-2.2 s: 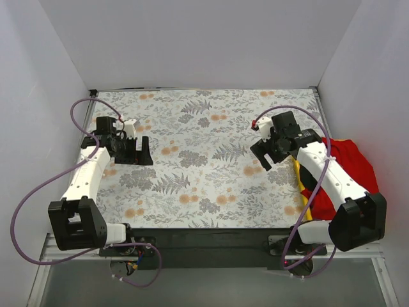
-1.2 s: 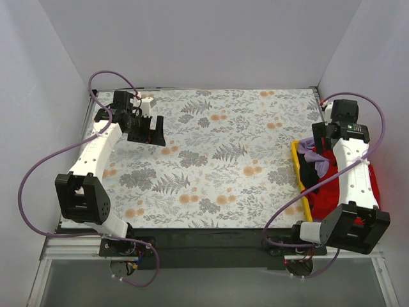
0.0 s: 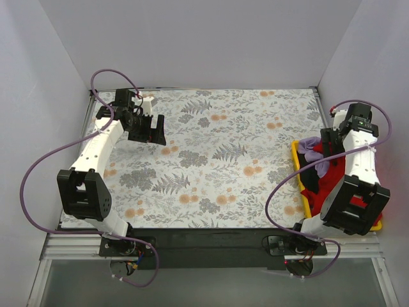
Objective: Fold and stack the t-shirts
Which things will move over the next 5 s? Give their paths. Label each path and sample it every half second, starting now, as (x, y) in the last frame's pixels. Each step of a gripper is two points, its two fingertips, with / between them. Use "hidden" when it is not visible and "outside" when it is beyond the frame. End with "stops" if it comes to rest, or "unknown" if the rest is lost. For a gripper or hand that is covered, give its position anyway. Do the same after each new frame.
red t-shirt: (342, 179) (343, 181) (343, 169) (338, 135) (265, 116) (197, 138) (190, 155) stops
robot's left gripper: (147, 141)/(166, 143) (148, 140)/(167, 142) (149, 140)/(167, 142) (151, 134)/(169, 136) (135, 119)/(149, 114) (133, 127)/(148, 125) (144, 155)/(156, 160) (169, 159)/(176, 171) (188, 165)/(190, 180) (189, 167)/(189, 176) (194, 168)/(193, 176)
robot's right gripper: (329, 157)/(349, 155) (333, 156)/(352, 155) (342, 154)/(342, 154) (365, 105)/(365, 105) (275, 72)/(275, 72) (217, 126)/(228, 109) (232, 160)/(241, 148) (230, 159)/(236, 153) (220, 145)/(227, 139) (219, 149)/(225, 145) (222, 148)/(229, 145)

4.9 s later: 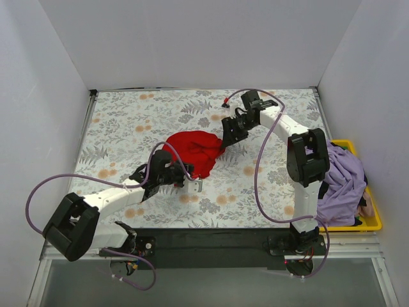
red t-shirt: (190, 155) (190, 155) (190, 155) (190, 155) (188, 153) (184, 149) stops
robot's left gripper: (193, 165)/(193, 173) (196, 172)/(195, 181) (198, 170)/(197, 178) (200, 168)/(200, 169) (184, 124)/(185, 125) (140, 105)/(141, 106) (134, 108)/(135, 109) (134, 111)/(135, 111) (136, 112)/(137, 113) (136, 116)/(137, 117) (136, 119)/(137, 119)
robot's right gripper: (221, 147)/(228, 144) (221, 149)/(228, 147) (221, 150)/(228, 149) (221, 150)/(228, 149) (220, 152)/(228, 150) (213, 143)/(220, 141) (213, 134)/(222, 131) (211, 139)/(218, 137) (204, 124)/(213, 118) (192, 133)/(201, 127) (198, 134)/(200, 133)

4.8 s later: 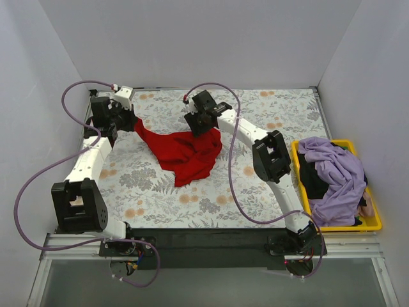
red t-shirt: (183, 152) (183, 152) (186, 127) (193, 106) (206, 109) (217, 128) (201, 166) (197, 165) (197, 165) (197, 167) (196, 169)
robot's left gripper: (136, 119)/(137, 119) (135, 119)/(136, 119) (120, 88)/(121, 88) (106, 56)/(107, 56) (76, 57)/(78, 57) (73, 55)/(76, 56) (124, 105)/(126, 105) (115, 110)/(125, 109) (123, 140)/(133, 141) (129, 181)/(137, 182) (125, 166)/(133, 168)
robot's right gripper: (194, 135)/(202, 130) (205, 131)/(205, 131) (253, 84)/(253, 84) (277, 48)/(277, 48) (327, 36)/(327, 36) (341, 23)/(341, 23) (254, 91)/(254, 91) (242, 104)/(258, 95) (247, 141)/(260, 129) (258, 178)/(269, 166) (252, 178)/(262, 165)

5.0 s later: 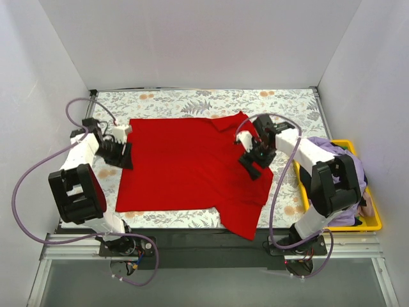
robot's left gripper: (125, 165)/(133, 168) (169, 114)/(175, 120) (213, 125)/(216, 131) (220, 123)/(223, 130) (224, 126)/(226, 131) (224, 127)/(224, 128) (217, 104)/(217, 105) (206, 101)/(210, 106) (186, 86)/(197, 93) (170, 118)/(181, 120) (151, 119)/(162, 118)
robot's right gripper: (252, 178)/(262, 165) (250, 111)/(259, 103) (244, 113)/(251, 106) (242, 117)/(250, 110) (243, 117)/(247, 113) (243, 117)/(243, 117) (238, 95)/(238, 95) (230, 99)/(239, 91) (250, 101)/(257, 96) (250, 123)/(255, 122) (250, 126)/(250, 126)

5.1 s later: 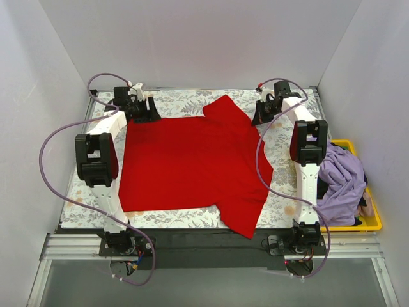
red t-shirt: (197, 166) (206, 158) (206, 152) stops
robot's left gripper: (150, 119)/(161, 118) (151, 120)/(161, 119) (150, 109)/(158, 109) (144, 103)/(159, 103) (135, 129)/(150, 141) (141, 162)/(152, 172) (140, 167)/(152, 177) (139, 180)/(143, 189) (135, 187)/(137, 196) (133, 192)/(134, 197) (133, 190)/(133, 191)
robot's right gripper: (253, 125)/(253, 125) (263, 119)/(264, 118) (262, 115)/(271, 112) (255, 99)/(271, 90) (254, 154)/(260, 136) (260, 196)/(261, 185) (260, 196)/(260, 188) (259, 195)/(259, 195) (261, 198)/(261, 198) (261, 199)/(261, 199) (261, 195)/(261, 195)

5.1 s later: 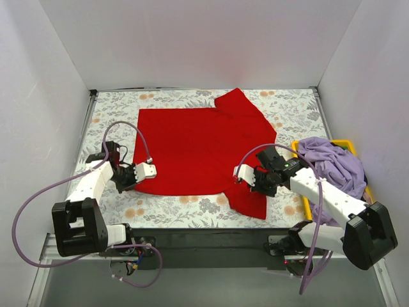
red t-shirt: (208, 153) (206, 147) (206, 139) (205, 136) stops
robot's left gripper: (133, 188)/(133, 189) (133, 171)/(133, 172) (133, 156)/(134, 157) (135, 149)/(135, 150) (135, 149)/(135, 150) (135, 150)/(136, 151) (127, 145)/(135, 150) (131, 165)/(140, 164) (132, 165)/(141, 164) (130, 166)/(139, 164) (136, 163)/(137, 163)
robot's right gripper: (261, 192)/(261, 192) (262, 170)/(262, 170) (260, 148)/(260, 148) (259, 141)/(259, 141) (256, 139)/(256, 139) (254, 137)/(254, 137) (262, 139)/(266, 131) (268, 154)/(276, 149) (268, 160)/(275, 158) (269, 161)/(274, 159) (271, 160)/(271, 160)

